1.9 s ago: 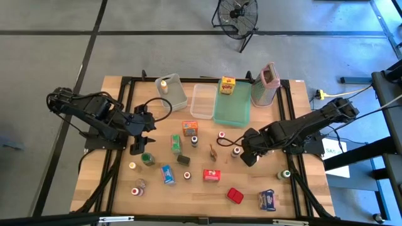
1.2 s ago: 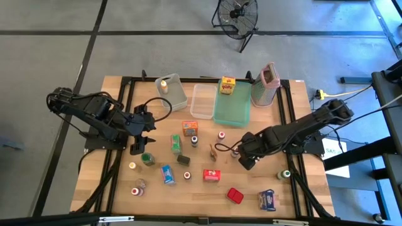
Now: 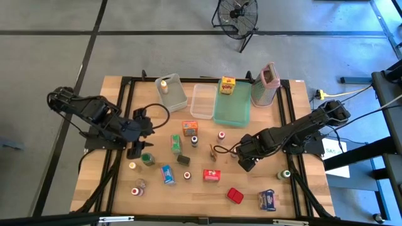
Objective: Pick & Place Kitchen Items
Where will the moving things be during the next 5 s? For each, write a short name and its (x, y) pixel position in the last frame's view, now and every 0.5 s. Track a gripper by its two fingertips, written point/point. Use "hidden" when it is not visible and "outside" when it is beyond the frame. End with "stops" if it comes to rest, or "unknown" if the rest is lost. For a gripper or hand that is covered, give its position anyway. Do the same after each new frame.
white-capped jar: (252, 161) (252, 161) (254, 162) hidden (234, 121) (216, 106) (212, 107) stops
robot's left gripper: (154, 134)/(153, 145) (153, 137)/(151, 148) (149, 143)/(148, 154) (149, 142)/(147, 154) (148, 141)/(147, 152) (148, 135)/(150, 145) (149, 132)/(151, 142) stops
robot's right gripper: (249, 162)/(258, 154) (250, 161)/(256, 155) (252, 163)/(258, 157) (252, 150)/(259, 143) (232, 121)/(237, 113) (218, 104)/(219, 96) (215, 106)/(214, 98) (217, 108)/(216, 100) stops

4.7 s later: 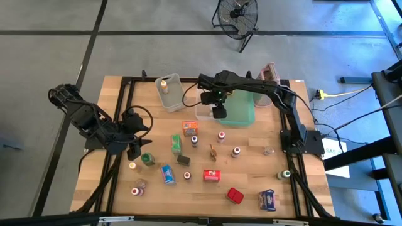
robot's left gripper: (150, 130)/(152, 141) (150, 132)/(152, 143) (148, 133)/(150, 144) (143, 137)/(142, 148) (143, 137)/(141, 149) (133, 145)/(130, 157) (133, 152)/(130, 164) (132, 151)/(130, 163) (134, 159)/(132, 169) stops
robot's right gripper: (216, 112)/(215, 103) (217, 111)/(216, 102) (214, 108)/(214, 96) (214, 108)/(216, 95) (212, 134)/(216, 120) (214, 152)/(219, 137) (215, 157)/(220, 141) stops

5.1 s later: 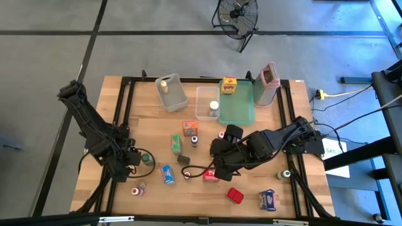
small cream-capped bottle: (134, 167) (134, 167) (134, 167) (134, 167) (134, 167) (134, 167) (134, 167) hidden hidden hidden (158, 99)
robot's left gripper: (135, 159)/(133, 169) (135, 159)/(133, 169) (134, 160)/(132, 170) (133, 162)/(131, 172) (135, 161)/(133, 171) (135, 164)/(134, 171) (133, 165)/(132, 171) (120, 155)/(120, 162) (133, 138)/(133, 145) (139, 118)/(140, 124) (157, 87)/(158, 93)
robot's right gripper: (215, 159)/(220, 143) (215, 159)/(220, 143) (215, 159)/(219, 143) (214, 159)/(219, 142) (214, 159)/(218, 142) (214, 158)/(218, 142) (213, 158)/(218, 141) (216, 156)/(221, 139) (219, 153)/(222, 136) (221, 136)/(222, 119) (224, 123)/(224, 105)

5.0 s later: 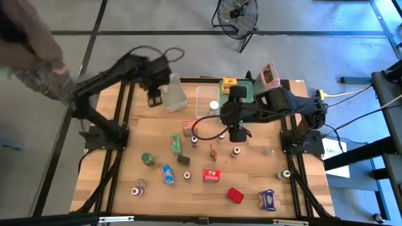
small cream-capped bottle: (158, 99) (170, 85) stops
robot's left gripper: (157, 87)/(158, 93) (171, 74)/(174, 79) (172, 76)/(174, 80) (170, 79)/(173, 83) (171, 79)/(174, 82) (170, 78)/(173, 82) (170, 81)/(173, 84) stops
robot's right gripper: (224, 123)/(224, 105) (226, 114)/(226, 97) (226, 112)/(226, 95) (226, 112)/(226, 95) (226, 112)/(226, 96) stops

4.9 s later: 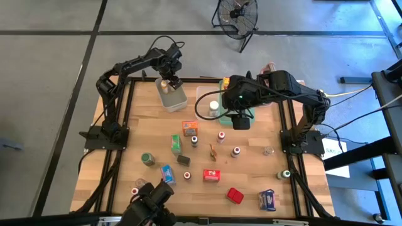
robot's left gripper: (171, 80)/(175, 85) (170, 78)/(175, 83) (167, 68)/(172, 74) (161, 72)/(165, 80) (162, 74)/(166, 83) (160, 79)/(166, 91) (145, 105)/(147, 120) (140, 122)/(139, 138) (142, 145)/(139, 161) (143, 149)/(142, 165) (146, 150)/(146, 164)
robot's right gripper: (226, 115)/(225, 99) (226, 115)/(225, 99) (226, 115)/(225, 99) (225, 118)/(226, 101) (224, 122)/(226, 106) (224, 127)/(227, 111) (224, 130)/(227, 114) (220, 135)/(224, 119) (215, 144)/(218, 128) (212, 146)/(216, 130) (212, 146)/(216, 130)

